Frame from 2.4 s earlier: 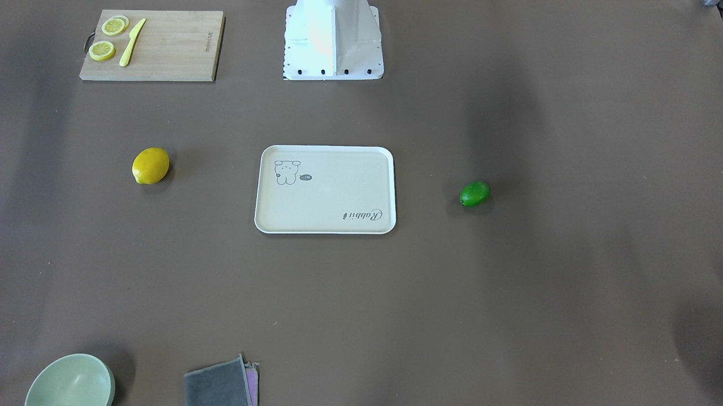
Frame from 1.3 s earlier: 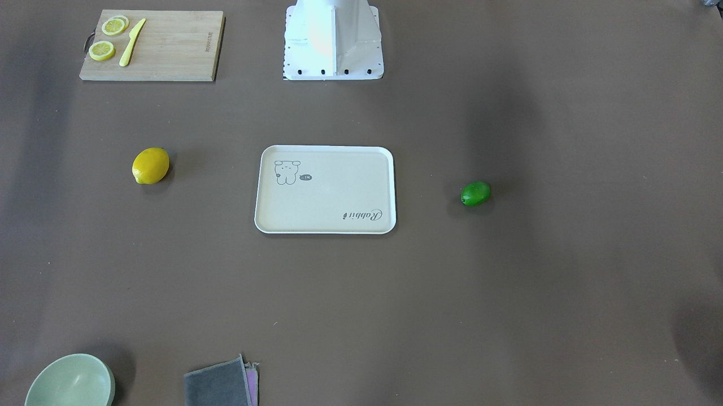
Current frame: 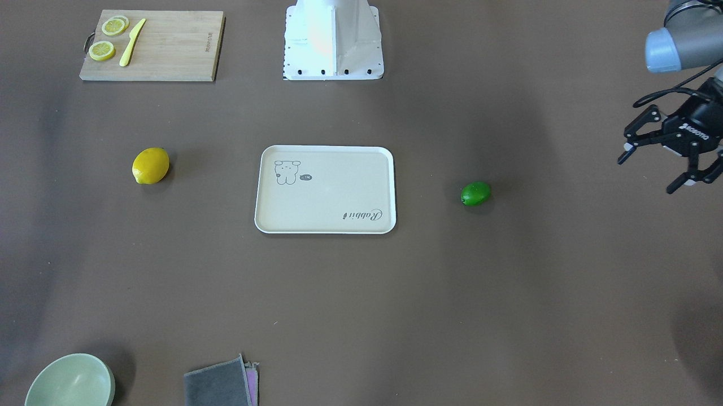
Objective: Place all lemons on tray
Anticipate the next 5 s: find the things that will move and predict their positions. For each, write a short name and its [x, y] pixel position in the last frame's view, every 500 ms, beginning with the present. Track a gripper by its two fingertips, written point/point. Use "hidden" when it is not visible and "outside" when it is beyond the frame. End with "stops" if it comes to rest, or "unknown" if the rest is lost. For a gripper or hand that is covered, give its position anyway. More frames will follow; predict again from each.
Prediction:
green lime: [474, 194] [474, 194] [474, 194] [474, 194] [463, 192] [426, 185] [389, 178] [355, 187] [329, 179] [304, 167] [293, 162]
robot's left gripper: [666, 190]/[621, 163] [576, 191]/[542, 161] [513, 194]/[486, 165] [489, 202]/[463, 174] [483, 203]/[461, 180] [464, 198]/[449, 183] [403, 186]/[387, 173] [377, 186]/[352, 168] [423, 200]/[389, 176] [465, 209]/[431, 183] [468, 210]/[433, 185]
robot's right gripper: outside [40, 141]/outside [64, 144]/[16, 157] [65, 144]/[18, 157] [65, 144]/[18, 157] [66, 144]/[18, 157] [66, 144]/[18, 157] [66, 144]/[18, 157] [90, 151]/[42, 164] [137, 151]/[95, 151] [171, 151]/[133, 147]

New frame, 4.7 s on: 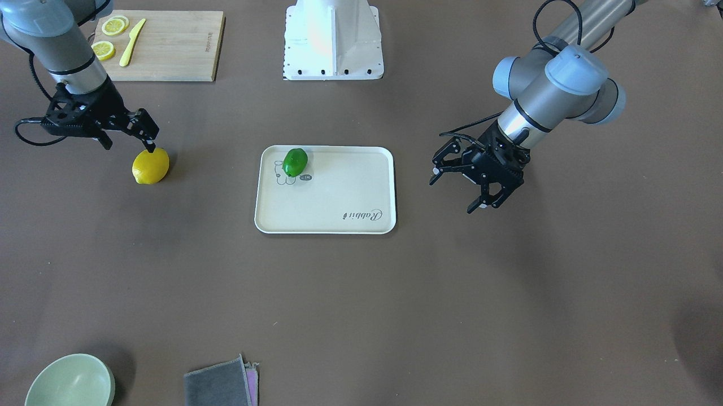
yellow lemon: [150, 166] [150, 166] [150, 166] [159, 167] [172, 170] [219, 177] [254, 185] [275, 192] [281, 200] [278, 197] [285, 201]
robot's left gripper: [467, 209]/[433, 184] [468, 210]/[434, 185] [468, 210]/[434, 184] [468, 210]/[434, 185] [468, 210]/[434, 185] [468, 210]/[434, 185] [468, 209]/[434, 185] [467, 210]/[433, 185] [469, 210]/[435, 185] [538, 225]/[501, 200] [676, 215]/[634, 188]
robot's right gripper: [153, 151]/[113, 149] [173, 152]/[135, 148] [171, 160]/[133, 155] [173, 171]/[140, 166] [184, 174]/[157, 171] [234, 178]/[207, 175] [289, 196]/[259, 193] [294, 192]/[251, 190] [191, 180]/[141, 188] [18, 163]/outside outside

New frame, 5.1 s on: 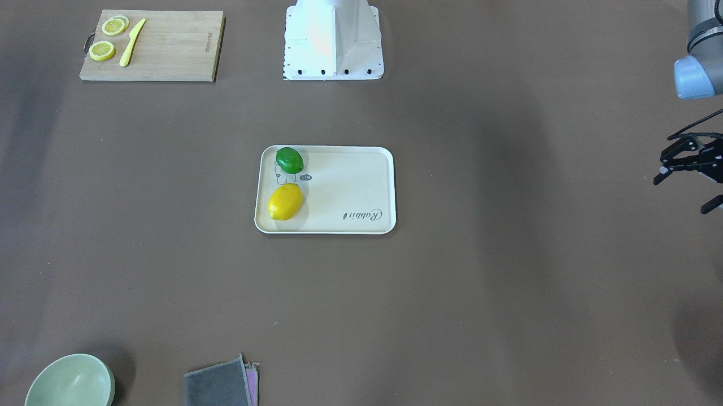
robot's left gripper: [698, 209]/[655, 182] outside outside outside outside stops

